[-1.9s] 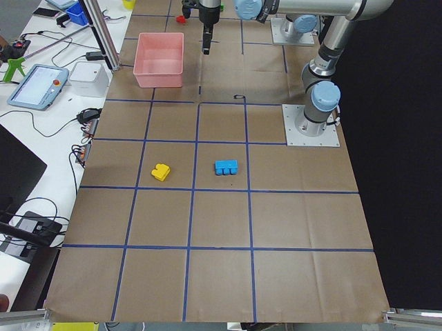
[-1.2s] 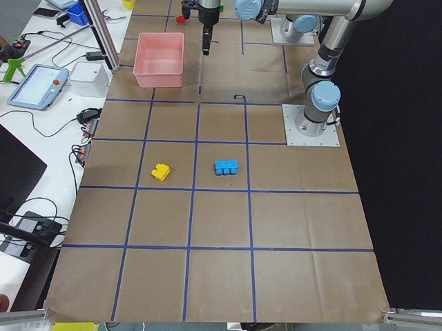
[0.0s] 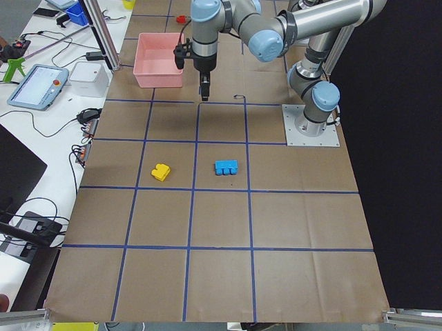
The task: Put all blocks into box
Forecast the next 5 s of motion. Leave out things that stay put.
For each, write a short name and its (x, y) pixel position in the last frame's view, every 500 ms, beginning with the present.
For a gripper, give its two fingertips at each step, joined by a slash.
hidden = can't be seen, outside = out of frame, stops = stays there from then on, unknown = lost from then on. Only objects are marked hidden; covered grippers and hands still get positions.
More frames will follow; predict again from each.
blue block: (226, 168) (226, 168) (226, 168) (226, 168) (226, 168) (226, 168) (226, 168) (216, 155) (204, 139) (192, 123) (179, 98)
green block: hidden (218, 7) (218, 7) (218, 7) (218, 7) (218, 7) (218, 7) (218, 7) (218, 7) (218, 7) (204, 8)
robot's left gripper: (205, 101)/(204, 84) (220, 142)/(220, 122) (220, 162)/(220, 143) (222, 172)/(222, 154) (223, 175)/(223, 158) (224, 176)/(224, 159) (223, 176)/(223, 162) (221, 175)/(221, 163) (209, 161)/(210, 148) (185, 129)/(186, 116) (155, 84)/(156, 74)
robot's right gripper: outside outside outside outside outside outside (218, 4)/outside (218, 11)/(216, 3) (218, 11)/(217, 6) (218, 10)/(217, 5) outside

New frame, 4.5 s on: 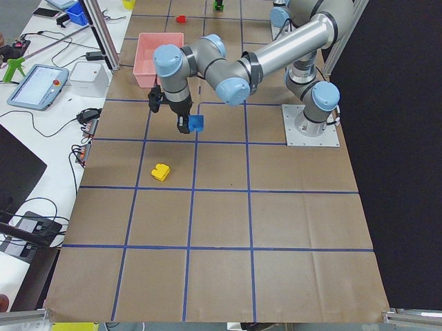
blue block: (193, 123) (179, 98) (166, 73) (156, 56) (158, 62) (159, 68) (160, 72) hidden hidden hidden (160, 72)
green block: (218, 7) (204, 8) (191, 9) (179, 15) (174, 34) (168, 52) (166, 62) stops
robot's left gripper: (186, 131)/(187, 118) (156, 86)/(157, 75) (151, 57)/(151, 48) (154, 62)/(154, 54) (151, 63)/(150, 51) (145, 71)/(145, 57) (148, 109)/(151, 91) (152, 129)/(154, 111) (162, 151)/(159, 132) (168, 158)/(155, 144) (165, 166)/(148, 155)
robot's right gripper: (218, 10)/(217, 5) outside outside (176, 19)/(169, 17) (165, 33)/(157, 32) (168, 32)/(157, 29) (177, 10)/(169, 6) (188, 6)/outside (185, 17)/(184, 10) (184, 23)/(183, 16) (182, 23)/(182, 17)

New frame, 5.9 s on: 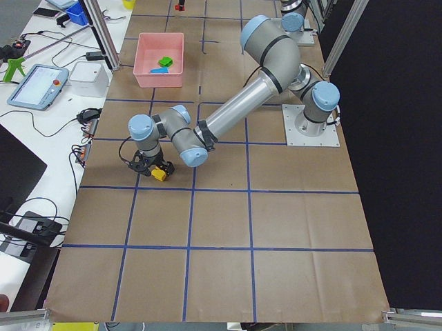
yellow block: (160, 172) (161, 173) (161, 174) (160, 174) (157, 168) (151, 159) (150, 133) (154, 90) (156, 65) (153, 66) (150, 67)
red block: (180, 8) (172, 22) (165, 36) (174, 57) (178, 67) stops
robot's left gripper: (169, 174)/(152, 166) (172, 174)/(155, 167) (173, 175)/(156, 168) (171, 176)/(156, 169) (167, 174)/(156, 168) (161, 166)/(150, 159) (152, 134)/(146, 124) (154, 88)/(153, 79) (159, 66)/(160, 58) (158, 70)/(160, 62) (155, 66)/(157, 58)
robot's right gripper: (181, 8)/(181, 5) (176, 15)/(175, 13) (167, 39)/(166, 37) (167, 44)/(167, 40) (177, 39)/(179, 35) (187, 16)/(189, 9) outside outside outside outside outside

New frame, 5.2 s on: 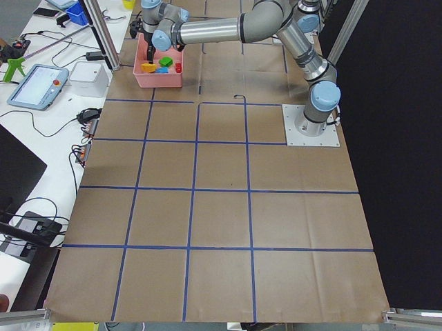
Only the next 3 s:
robot's left gripper: (152, 64)/(154, 54) (161, 54)/(163, 42) (179, 59)/(182, 46) (199, 63)/(201, 49) (208, 55)/(210, 41) stops

